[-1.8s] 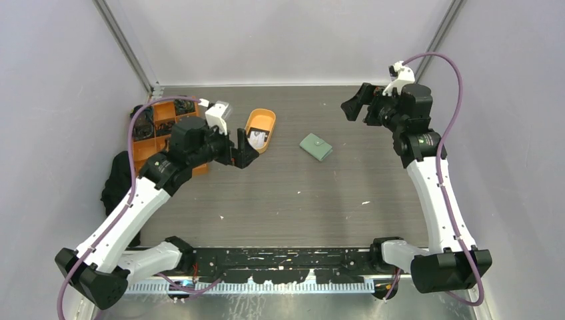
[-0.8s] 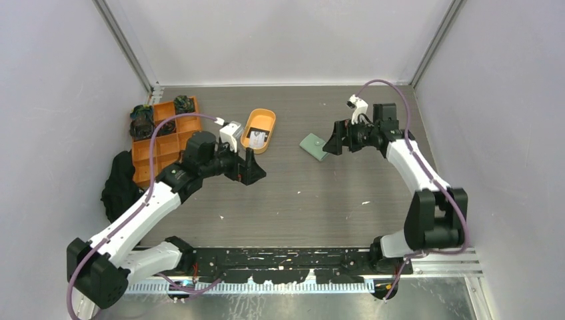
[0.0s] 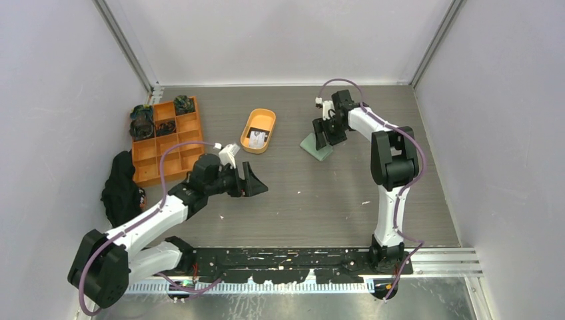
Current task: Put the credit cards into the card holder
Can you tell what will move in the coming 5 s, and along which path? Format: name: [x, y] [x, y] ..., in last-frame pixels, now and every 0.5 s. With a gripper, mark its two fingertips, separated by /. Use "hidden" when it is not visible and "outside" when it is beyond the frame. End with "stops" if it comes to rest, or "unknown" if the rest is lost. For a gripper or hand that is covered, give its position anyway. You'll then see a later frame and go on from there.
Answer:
green card holder: [315, 147] [294, 184] [289, 200] [285, 213] [286, 213] [290, 211] [295, 207] stops
robot's left gripper: [253, 188]/[267, 188] [253, 203]/[265, 205] [256, 206]/[268, 214] [260, 208]/[269, 213] [268, 206]/[273, 208] [274, 205]/[274, 205] [267, 194]/[278, 197] [265, 201]/[277, 200] [264, 198]/[277, 197] [269, 199]/[276, 199] [276, 205]/[282, 206]
robot's right gripper: [318, 149]/[330, 146] [304, 185]/[307, 183] [309, 210]/[303, 187] [294, 211]/[287, 198] [289, 211]/[286, 205] [292, 207]/[292, 207] [300, 194]/[300, 194] [297, 189]/[297, 189] [299, 191]/[299, 190] [301, 190]/[301, 189] [304, 188]/[304, 188]

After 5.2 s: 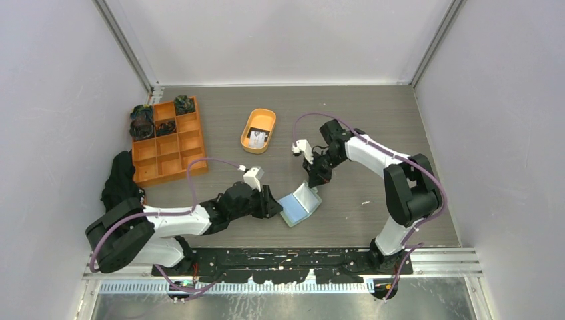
robot's left gripper: [275, 206]/[282, 207] [276, 207]/[284, 208] [285, 203]/[293, 204] [305, 193]/[308, 194] [298, 185]/[305, 184] [273, 194]/[281, 194] [269, 218]/[278, 215] [277, 199]/[283, 197] [283, 189]/[290, 188] [277, 201]/[285, 200] [285, 202]/[293, 200]
robot's right gripper: [309, 186]/[309, 185] [314, 185]/[316, 179] [301, 194]/[300, 179] [307, 204]/[304, 197] [313, 209]/[311, 205] [317, 206]/[315, 202] [309, 218]/[307, 214] [297, 211]/[296, 207] [306, 199]/[306, 194] [309, 199]/[310, 195] [309, 202]/[310, 199]

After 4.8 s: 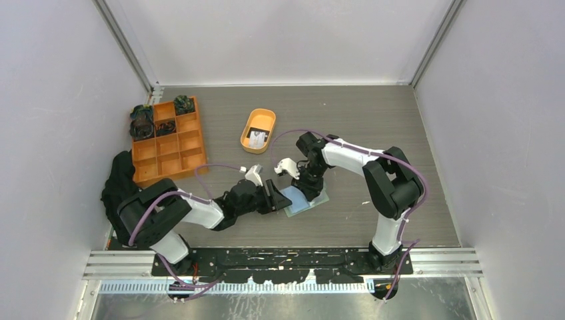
robot's left gripper: [282, 204]/[291, 201] [286, 203]/[293, 201] [289, 202]/[297, 200] [292, 202]/[300, 200] [300, 197]/[306, 195] [299, 195]/[306, 193] [296, 198]/[305, 196] [293, 201]/[303, 199] [288, 203]/[299, 202] [291, 203]/[301, 201] [293, 203]/[302, 202]
robot's right gripper: [309, 201]/[309, 197] [310, 203]/[311, 200] [310, 203]/[311, 200] [310, 203]/[311, 199] [314, 189]/[316, 184] [326, 191]/[333, 181] [325, 192]/[331, 185] stops

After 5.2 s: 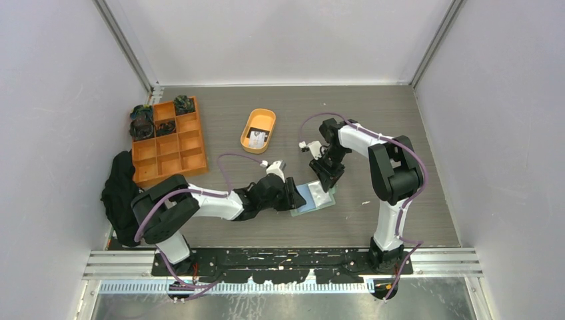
robot's left gripper: [296, 202]/[305, 201] [301, 202]/[310, 201] [305, 202]/[311, 202] [310, 199]/[315, 199] [311, 197]/[316, 197] [313, 194]/[319, 194] [307, 197]/[312, 197] [288, 190]/[298, 191] [288, 203]/[293, 200] [285, 208]/[292, 205] [288, 208]/[294, 206]

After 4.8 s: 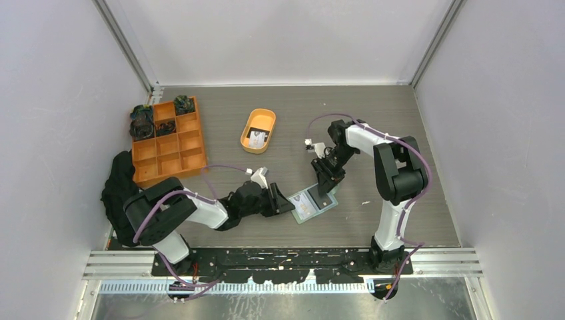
robot's left gripper: [287, 208]/[294, 206] [288, 208]/[295, 206] [289, 207]/[295, 206] [291, 206]/[296, 205] [291, 206]/[296, 205] [291, 206]/[296, 205] [289, 206]/[295, 205] [286, 201]/[292, 200] [293, 207]/[298, 206] [297, 206]/[301, 205] [299, 204]/[304, 203]
robot's right gripper: [320, 195]/[326, 192] [319, 193]/[324, 191] [322, 195]/[327, 193] [318, 197]/[323, 195] [315, 196]/[319, 195] [314, 196]/[318, 196] [315, 196]/[320, 193] [319, 206]/[319, 192] [319, 211]/[318, 203] stops

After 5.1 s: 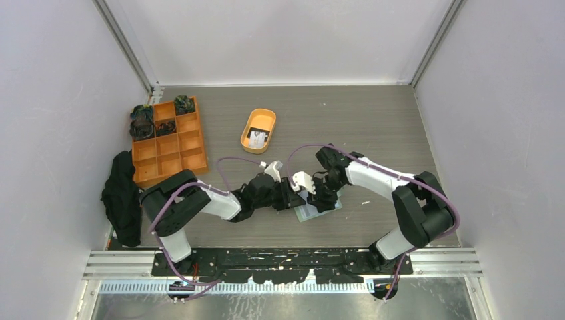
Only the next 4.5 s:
robot's right gripper: [319, 211]/[317, 201] [329, 198]/[329, 184] [338, 202]/[339, 191] stops

